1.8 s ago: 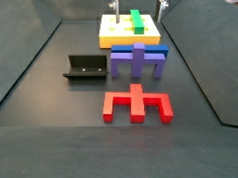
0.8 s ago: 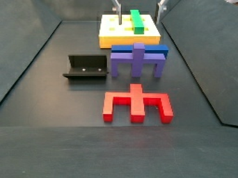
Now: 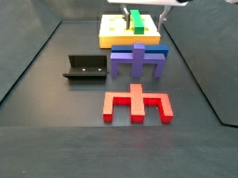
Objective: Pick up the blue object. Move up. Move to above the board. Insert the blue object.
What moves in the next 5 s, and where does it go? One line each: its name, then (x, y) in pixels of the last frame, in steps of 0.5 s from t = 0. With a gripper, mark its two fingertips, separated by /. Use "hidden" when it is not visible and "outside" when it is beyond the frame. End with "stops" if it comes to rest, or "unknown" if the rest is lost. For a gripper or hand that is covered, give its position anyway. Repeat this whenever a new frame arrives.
gripper: (128, 27)/(156, 29) (130, 27)/(155, 32) (132, 27)/(151, 34) (128, 29)/(141, 37) (129, 34)/(136, 43) (135, 37)/(140, 47) (138, 42)/(141, 53) (138, 44)/(141, 55) (139, 43)/(140, 54) (140, 43)/(142, 54) (141, 43)/(143, 54)

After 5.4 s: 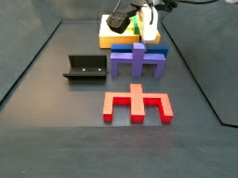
blue rectangular bar: (140, 51) (140, 51) (141, 50) (142, 42) (146, 15) hidden hidden hidden hidden hidden hidden
gripper: (141, 45)/(143, 50) (143, 46)/(145, 51) (143, 44)/(145, 49) (143, 37)/(144, 42) (148, 6)/(150, 9) outside outside outside outside outside outside

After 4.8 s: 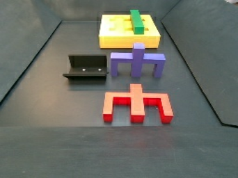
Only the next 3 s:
blue rectangular bar: hidden hidden hidden hidden (117, 16) (118, 19) (119, 21)
gripper: outside outside outside outside (111, 10)/(120, 10) (113, 15)/(122, 15) (115, 16)/(123, 16)

